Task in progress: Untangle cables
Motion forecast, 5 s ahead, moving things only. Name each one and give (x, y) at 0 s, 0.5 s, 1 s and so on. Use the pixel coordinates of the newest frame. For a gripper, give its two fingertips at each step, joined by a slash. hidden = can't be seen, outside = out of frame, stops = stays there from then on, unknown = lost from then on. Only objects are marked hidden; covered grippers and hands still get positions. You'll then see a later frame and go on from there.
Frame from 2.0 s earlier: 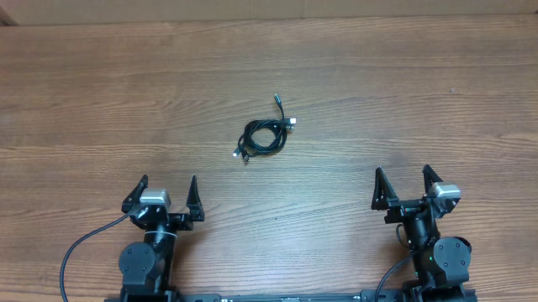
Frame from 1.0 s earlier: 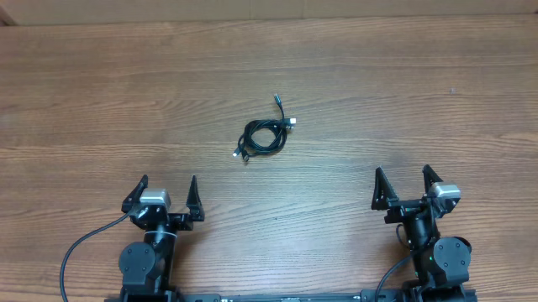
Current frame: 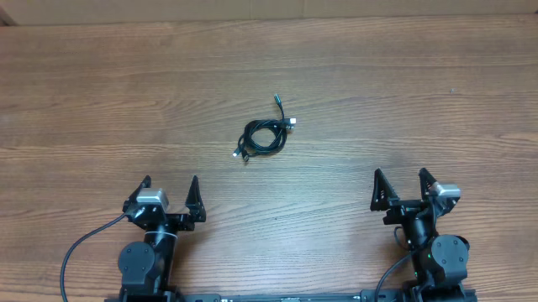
black cable: (266, 135) (266, 135) (266, 135) (266, 135) (266, 135) (266, 135) (266, 138) (269, 155) stops
thin black cable: (264, 137) (264, 137) (264, 137) (264, 137) (264, 137) (264, 137) (265, 138) (268, 155) stops
robot's left gripper: (149, 179)/(193, 177) (149, 180)/(193, 178) (160, 180)/(203, 176) (174, 134)/(214, 128) (215, 126)/(250, 124) (233, 137)/(261, 139) (238, 146)/(256, 146) (244, 157)/(246, 157) (248, 152)/(265, 155) (247, 134)/(265, 138) (249, 146)/(263, 148)
robot's right gripper: (380, 171)/(420, 170) (383, 177)/(424, 179) (371, 174)/(413, 179) (365, 163)/(406, 169) (365, 163)/(406, 169) (365, 165)/(406, 171) (361, 166)/(401, 171) (357, 161)/(396, 166) (347, 140)/(383, 141) (347, 145)/(382, 146) (346, 146)/(382, 148)

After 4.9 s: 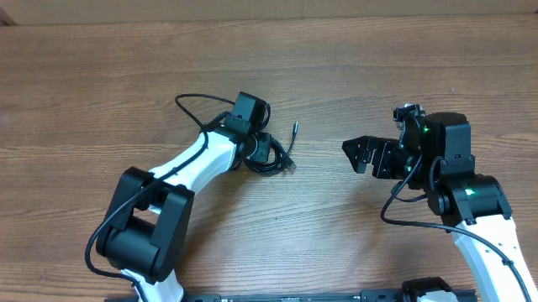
black cable: (268, 155) (272, 156) (277, 174) (281, 185) (283, 187) (284, 183) (287, 183) (288, 181) (287, 178) stops
thin black cable: (267, 155) (272, 156) (276, 174) (280, 185) (282, 187) (283, 183) (286, 183) (287, 181) (286, 178) stops
robot's left gripper: (248, 146)/(264, 148) (256, 150)/(256, 150) (266, 165)/(266, 165) (270, 169)/(270, 169) (275, 171)/(275, 172) (278, 170)/(279, 170) (281, 168)/(281, 168) (283, 166)/(283, 166) (278, 161)/(278, 161) stops
robot's right gripper: (346, 146)/(382, 148) (346, 147)/(382, 149) (335, 163)/(369, 156) (311, 172)/(338, 153) (297, 176)/(318, 160) (294, 181)/(314, 166) (294, 178)/(312, 164) (296, 178)/(310, 168) (298, 178)/(309, 170) (305, 179)/(309, 176) (315, 174)/(315, 174)

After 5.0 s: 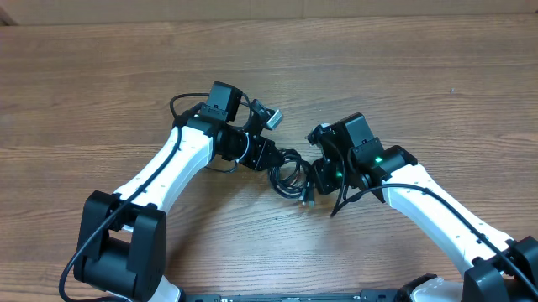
black cable: (290, 175) (267, 171) (272, 174) (285, 167) (285, 166) (281, 166) (277, 166) (280, 161) stops
thin black cable: (289, 175) (266, 171) (271, 174) (284, 167) (285, 166) (282, 167) (277, 167) (279, 162) stops
robot's left gripper: (281, 161)/(282, 161) (255, 159)/(255, 159) (258, 162)/(258, 162) (275, 155)/(275, 155) (278, 153)/(278, 153) (276, 154)/(276, 154) (268, 157)/(268, 157) (270, 156)/(270, 156) (275, 146)/(275, 146) stops
robot's right gripper: (315, 174)/(315, 174) (358, 165)/(358, 165) (307, 160)/(324, 156) (300, 164)/(311, 160) (303, 165)/(309, 162) (318, 164)/(318, 164) (352, 155)/(368, 159) (308, 163)/(321, 160) (303, 167)/(311, 164) (302, 164)/(308, 162) (304, 161)/(304, 161)

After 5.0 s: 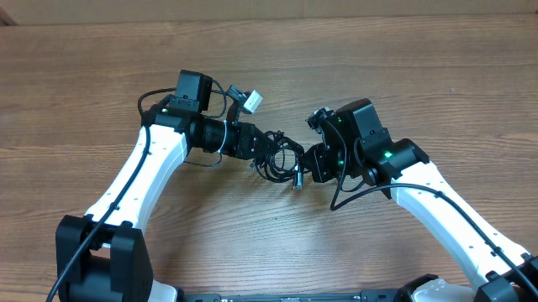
black cable: (281, 159) (281, 159) (280, 159) (281, 158) (282, 158) (296, 157) (300, 158) (264, 170) (256, 173) (258, 176) (259, 178)
thin black cable: (280, 159) (280, 159) (279, 160) (280, 159) (281, 159) (297, 160) (300, 161) (262, 173) (255, 176) (254, 179) (254, 182)
robot's left gripper: (276, 147)/(276, 147) (275, 147)/(275, 147) (275, 148)/(275, 148) (279, 148)/(279, 148) (279, 148)/(279, 148) (281, 151)/(281, 151) (274, 155)/(274, 155) (236, 160)/(250, 159) (246, 166)/(260, 172) (246, 157)/(261, 168) (254, 171)/(254, 171)
robot's right gripper: (304, 161)/(304, 161) (325, 162)/(332, 161) (293, 164)/(307, 158) (300, 156)/(306, 154) (303, 150)/(303, 150) (330, 163)/(330, 163) (335, 163)/(335, 163) (316, 166)/(316, 166) stops

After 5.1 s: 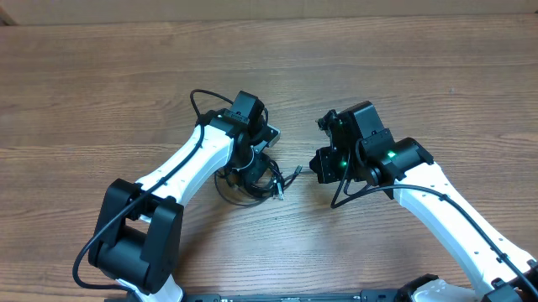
black cable: (260, 179) (272, 179) (284, 179) (288, 178) (288, 177) (287, 179) (283, 191) (283, 191) (283, 191) (284, 191) (283, 184)
thin black cable: (254, 183) (265, 184) (277, 184) (282, 184) (281, 183) (279, 184) (274, 195) (274, 195) (275, 195) (279, 193) (279, 188)
robot's left gripper: (255, 173)/(256, 173) (273, 163)/(274, 163) (288, 171)/(289, 171) (288, 172)/(289, 172) (286, 170)/(287, 171) (287, 169)/(291, 172) (279, 169)/(286, 174) (279, 178)/(290, 187) (274, 183)/(286, 195) (273, 184)/(288, 196) (282, 185)/(282, 185)
robot's right gripper: (314, 165)/(315, 165) (307, 173)/(310, 171) (305, 170)/(317, 166) (310, 172)/(316, 169) (313, 172)/(315, 171) (314, 172)/(314, 172) (313, 172)/(317, 171) (309, 174)/(321, 169) (309, 174)/(321, 169) (336, 166)/(350, 166) (341, 164)/(358, 166)

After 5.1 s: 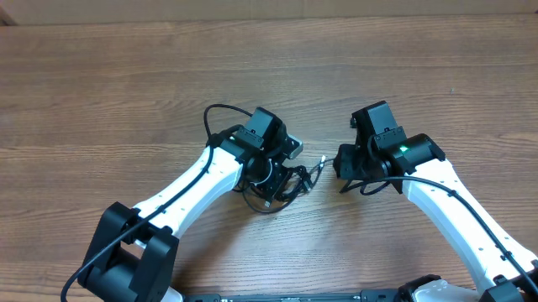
black cable: (282, 183) (289, 175) (294, 183) (297, 181) (316, 174) (306, 175) (295, 177) (294, 180) (293, 179) (291, 175) (289, 173)
thin black cable: (279, 187) (284, 184) (289, 190) (292, 187) (319, 180) (311, 183) (303, 185) (301, 188) (300, 187) (297, 184) (295, 182)
robot's left gripper: (281, 182)/(281, 182) (287, 175)/(287, 175) (294, 181)/(294, 181) (289, 174)/(289, 174) (280, 170)/(280, 170) (273, 167)/(280, 170) (281, 170)/(292, 177) (285, 174)/(285, 175) (286, 175)/(286, 175) (289, 175)/(289, 175) (283, 170)/(283, 170)
robot's right gripper: (336, 166)/(352, 167) (317, 174)/(334, 167) (311, 174)/(324, 165) (317, 172)/(317, 172) (339, 170)/(340, 170) (325, 171)/(325, 171) (316, 173)/(316, 173) (311, 175)/(320, 171) (310, 171)/(321, 167) (314, 171)/(318, 169) (315, 173)/(318, 171)

